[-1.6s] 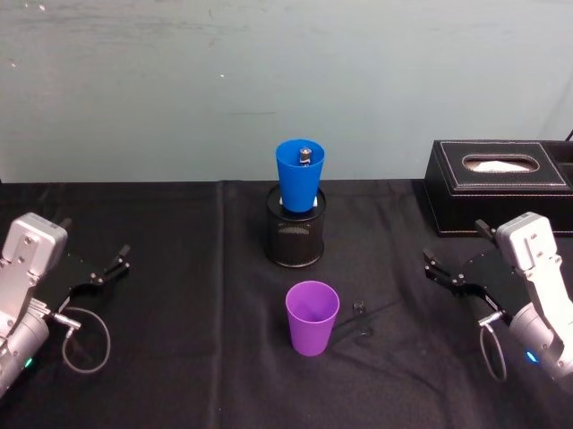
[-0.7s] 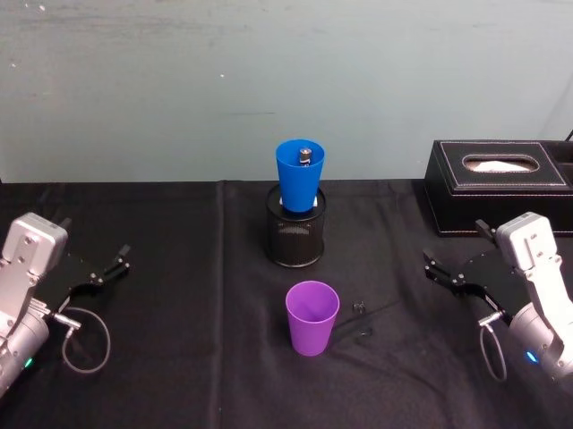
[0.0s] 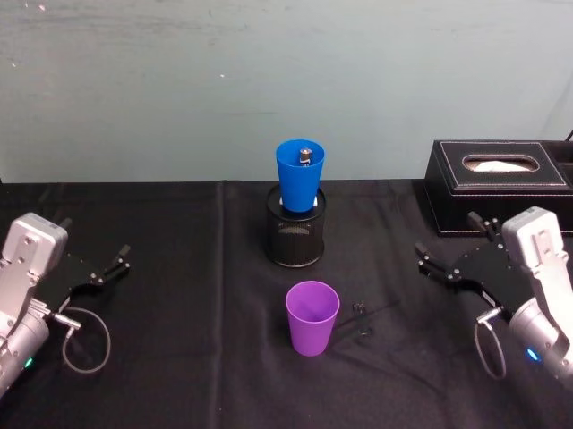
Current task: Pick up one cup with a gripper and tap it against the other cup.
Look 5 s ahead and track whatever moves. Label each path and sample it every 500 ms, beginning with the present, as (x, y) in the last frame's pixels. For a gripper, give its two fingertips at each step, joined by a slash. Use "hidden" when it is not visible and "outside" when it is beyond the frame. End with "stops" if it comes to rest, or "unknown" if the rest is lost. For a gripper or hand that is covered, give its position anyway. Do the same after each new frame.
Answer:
purple plastic cup: (312, 317) (312, 317) (312, 317) (312, 317) (312, 317) (312, 317) (312, 317) (315, 290) (317, 256) (320, 226) (318, 222)
robot's right gripper: (420, 249)/(469, 219) (354, 325)/(393, 284) (315, 338)/(351, 295) (297, 334)/(331, 291) (290, 326)/(325, 285) (286, 323)/(321, 282) (285, 323)/(321, 283) (288, 318)/(316, 286) (291, 281)/(318, 249) (293, 225)/(322, 193) (290, 222)/(319, 191)

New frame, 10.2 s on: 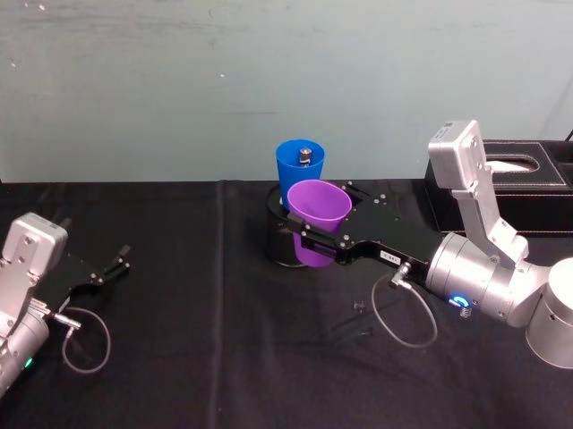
purple plastic cup: (318, 222) (318, 222) (317, 219) (312, 198) (307, 178) (304, 159) (306, 152) stops
blue plastic cup: (300, 174) (300, 174) (300, 174) (300, 172) (301, 170) (301, 167) (300, 162) stops
robot's right gripper: (291, 221)/(320, 190) (291, 221)/(320, 190) (290, 219)/(319, 190) (282, 200)/(311, 173) (280, 174)/(309, 149) (279, 155)/(309, 131) (282, 147)/(312, 125) stops

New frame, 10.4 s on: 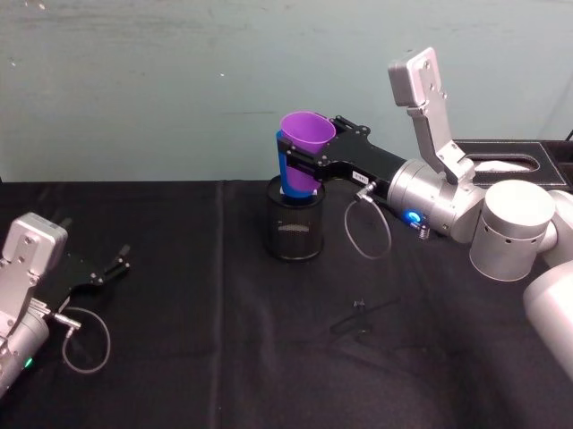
purple plastic cup: (306, 149) (306, 150) (303, 164) (299, 206) (303, 252) (308, 282) (312, 308) (314, 314) stops
blue plastic cup: (299, 161) (300, 162) (300, 167) (300, 173) stops
robot's right gripper: (282, 144)/(312, 123) (282, 144)/(312, 123) (277, 157)/(307, 134) (275, 197)/(306, 171) (277, 261)/(306, 231) (288, 292)/(318, 264) (287, 309)/(316, 280) (289, 315)/(318, 286) (285, 319)/(322, 282) (309, 264)/(355, 229) (391, 258)/(446, 242)

